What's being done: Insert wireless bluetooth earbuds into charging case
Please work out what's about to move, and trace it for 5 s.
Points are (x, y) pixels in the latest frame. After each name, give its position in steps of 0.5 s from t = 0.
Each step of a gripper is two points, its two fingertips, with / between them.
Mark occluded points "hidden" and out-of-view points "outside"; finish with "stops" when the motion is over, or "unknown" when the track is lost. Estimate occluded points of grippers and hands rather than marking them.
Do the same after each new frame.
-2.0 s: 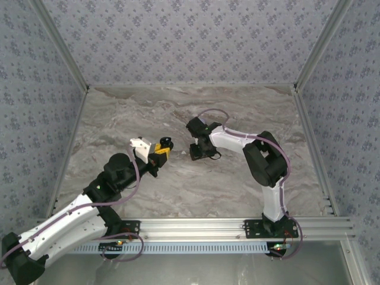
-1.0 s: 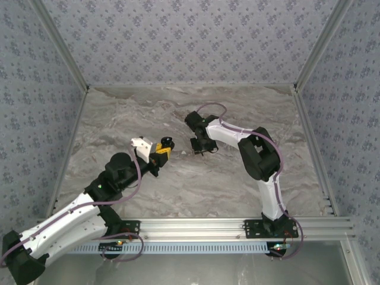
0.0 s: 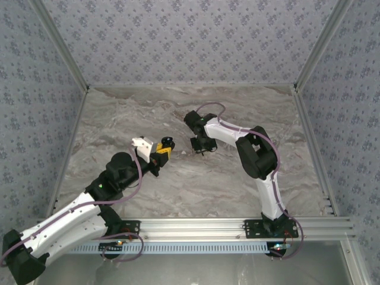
black round charging case: (168, 144) (173, 145) (178, 144) (182, 142) (186, 141) (190, 139) (194, 138) stops
robot's left gripper: (166, 145)/(169, 148) (170, 147)/(173, 149) (180, 146)/(182, 147) (182, 142)/(185, 143) (187, 142)/(189, 143) (189, 140)/(191, 141) (194, 141)/(196, 143) (197, 139)/(198, 140) stops
robot's right gripper: (199, 150)/(203, 149) (203, 149)/(206, 149) (211, 148)/(215, 149) (214, 138)/(217, 139) (211, 129)/(214, 129) (205, 125)/(207, 125) (196, 127)/(199, 126) (194, 128)/(196, 127) stops

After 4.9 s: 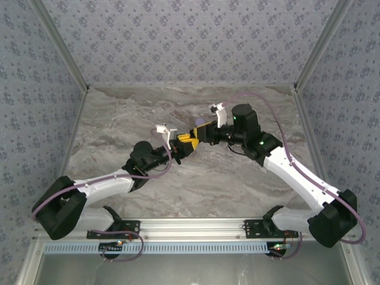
black round charging case: (195, 136) (196, 138) (197, 140) (198, 141) (198, 142) (198, 142) (199, 142) (200, 143) (201, 144) (203, 147) (197, 142)
robot's left gripper: (196, 137)/(198, 139) (196, 138)/(198, 140) (197, 142)/(199, 144) (197, 143)/(199, 145) (197, 144)/(199, 146) (198, 144)/(200, 146) (197, 143)/(199, 146) (199, 145)/(200, 147) (200, 145)/(201, 148) (201, 145)/(202, 148) (200, 141)/(202, 144)
robot's right gripper: (193, 129)/(196, 127) (191, 132)/(198, 128) (198, 131)/(204, 128) (199, 133)/(204, 131) (196, 135)/(202, 132) (199, 131)/(206, 128) (217, 127)/(224, 126) (210, 133)/(213, 133) (202, 136)/(204, 135) (201, 135)/(203, 134) (211, 133)/(215, 132)

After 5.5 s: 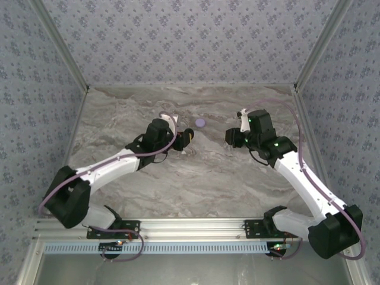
black round charging case: (189, 134) (193, 137) (198, 140) stops
robot's left gripper: (188, 134)/(191, 135) (194, 136)/(197, 136) (198, 139)/(201, 139) (197, 141)/(204, 139) (187, 139)/(199, 138) (162, 131)/(177, 133) (132, 130)/(151, 132) (107, 133)/(129, 132) stops
robot's right gripper: (225, 132)/(230, 132) (228, 133)/(233, 133) (229, 133)/(234, 133) (230, 133)/(235, 133) (229, 135)/(239, 135) (243, 134)/(256, 134) (255, 131)/(269, 131) (261, 127)/(282, 131) (259, 131)/(280, 135) (257, 133)/(278, 135) (253, 135)/(274, 136)

